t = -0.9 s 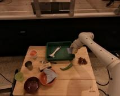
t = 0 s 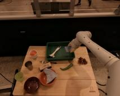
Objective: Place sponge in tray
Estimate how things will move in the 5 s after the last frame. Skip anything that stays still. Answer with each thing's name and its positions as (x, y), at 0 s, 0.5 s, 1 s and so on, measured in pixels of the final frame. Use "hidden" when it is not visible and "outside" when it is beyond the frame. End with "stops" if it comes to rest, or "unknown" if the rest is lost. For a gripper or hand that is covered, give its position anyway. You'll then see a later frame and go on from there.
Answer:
blue-gray sponge: (69, 49) (67, 54) stops

